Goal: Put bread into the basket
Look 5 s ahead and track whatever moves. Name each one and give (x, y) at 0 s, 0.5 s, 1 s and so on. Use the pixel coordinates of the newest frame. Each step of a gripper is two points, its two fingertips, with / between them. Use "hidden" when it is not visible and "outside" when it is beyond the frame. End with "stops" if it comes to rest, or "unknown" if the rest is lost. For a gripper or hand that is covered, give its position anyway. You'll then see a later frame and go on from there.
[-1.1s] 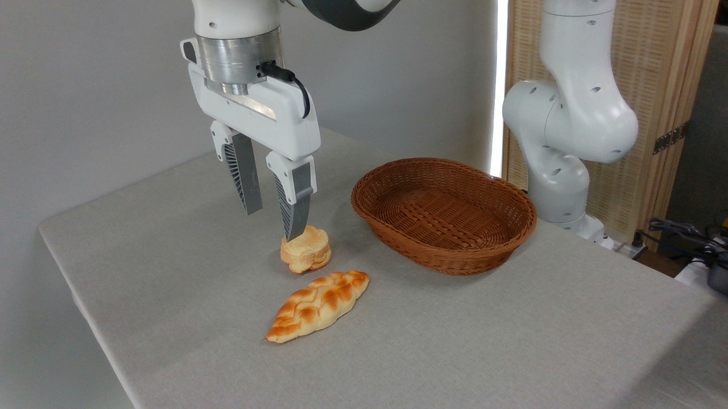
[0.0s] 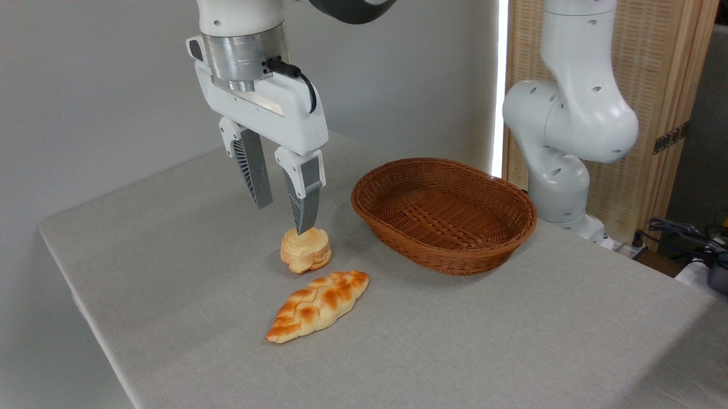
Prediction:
robot gripper: (264, 207)/(304, 232) (270, 208)/(308, 233) (275, 209)/(312, 234) (283, 213)/(317, 238) (292, 222)/(319, 247) (289, 236)/(313, 261) (284, 238)/(308, 264) (281, 234)/(308, 261) (282, 233)/(311, 259) (288, 235)/(316, 260) (290, 235)/(316, 259)

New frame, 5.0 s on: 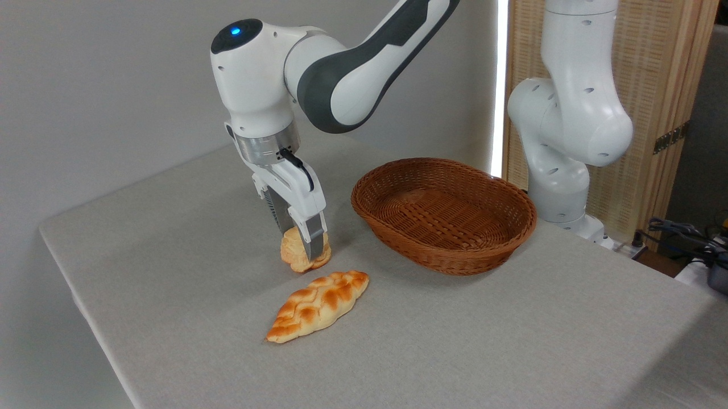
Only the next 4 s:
small round bread bun: (306, 248) (306, 248) (303, 231) (310, 212) (355, 185) (400, 190) (412, 204) stops
robot gripper: (290, 235)/(316, 259) (290, 236)/(315, 258) (289, 219)/(311, 240) (296, 199)/(317, 218) (339, 175)/(362, 192) (379, 182)/(405, 195) (364, 181)/(396, 200) (319, 180)/(352, 203) (280, 185)/(316, 209)

